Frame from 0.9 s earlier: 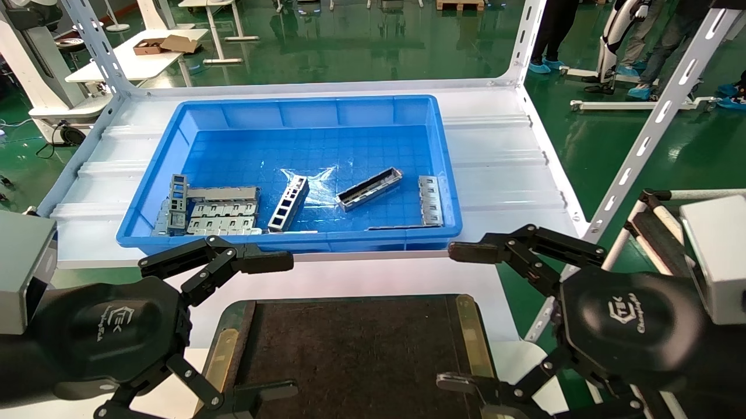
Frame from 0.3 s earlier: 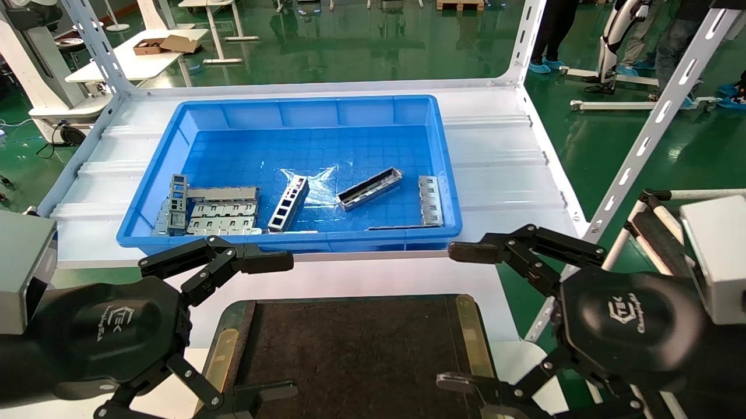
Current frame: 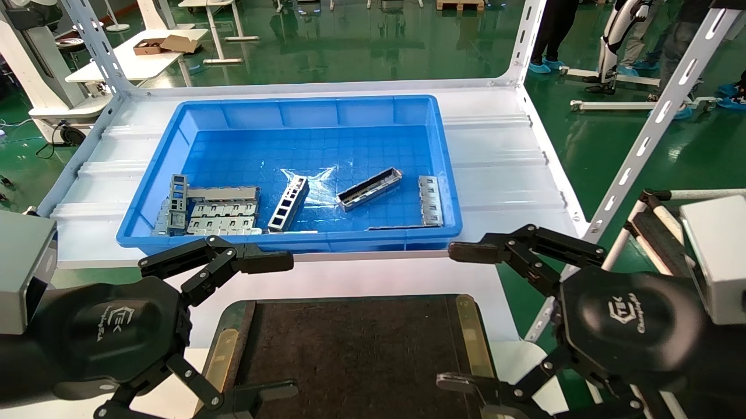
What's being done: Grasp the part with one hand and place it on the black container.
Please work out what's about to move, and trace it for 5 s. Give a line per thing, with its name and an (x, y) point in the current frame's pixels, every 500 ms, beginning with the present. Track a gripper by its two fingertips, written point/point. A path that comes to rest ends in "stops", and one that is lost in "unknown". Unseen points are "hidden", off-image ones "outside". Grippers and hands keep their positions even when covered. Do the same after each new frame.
metal channel bracket: (369, 189) (369, 189) (369, 189) (369, 189) (369, 189) (369, 189) (369, 189) (369, 189) (369, 188) (369, 182) (379, 166)
robot's left gripper: (249, 374)/(256, 266) (251, 370)/(256, 264) (290, 317)/(283, 234) (347, 222)/(327, 168) (381, 178)/(355, 140) (383, 189)/(357, 156) (374, 195)/(346, 166) (372, 198)/(345, 173) (370, 197)/(351, 180) (366, 192)/(358, 184) (377, 159)/(369, 152)
robot's right gripper: (454, 363)/(460, 263) (454, 363)/(460, 263) (454, 363)/(460, 263) (454, 363)/(460, 263) (454, 363)/(460, 263) (454, 363)/(460, 263) (454, 363)/(460, 263) (451, 358)/(457, 266) (442, 341)/(447, 277) (437, 318)/(439, 295) (437, 309)/(437, 303)

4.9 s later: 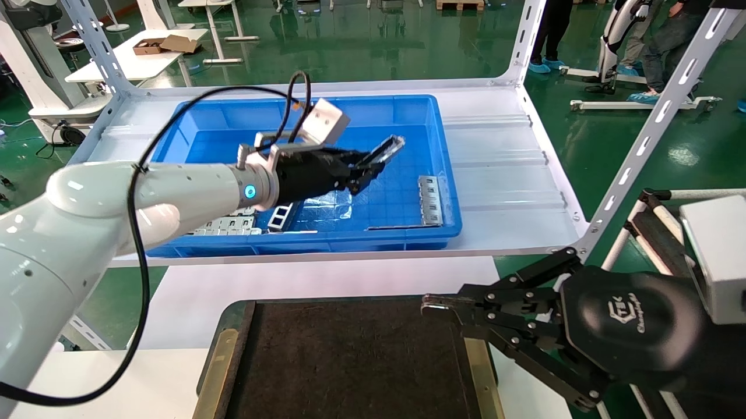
metal channel bracket: (373, 159) (401, 192) (418, 248) (390, 370) (368, 368) (356, 353) (349, 341) (350, 346) (351, 348) (355, 351) (357, 351)
robot's left gripper: (372, 166)/(364, 159) (403, 157)/(397, 148) (398, 254)/(394, 242) (376, 372)/(372, 360) (362, 376)/(354, 370) (353, 356)/(345, 355) (350, 348)/(342, 349) (350, 350)/(342, 352) (350, 355)/(341, 356) (357, 351)/(342, 353) (367, 354)/(341, 354)
robot's right gripper: (437, 310)/(437, 303) (437, 308)/(437, 304) (437, 308)/(437, 304) (437, 308)/(437, 304) (437, 308)/(437, 304) (437, 308)/(437, 304) (437, 308)/(437, 304) (437, 308)/(437, 304) (437, 309)/(437, 303) (437, 318)/(439, 295) (442, 341)/(448, 277)

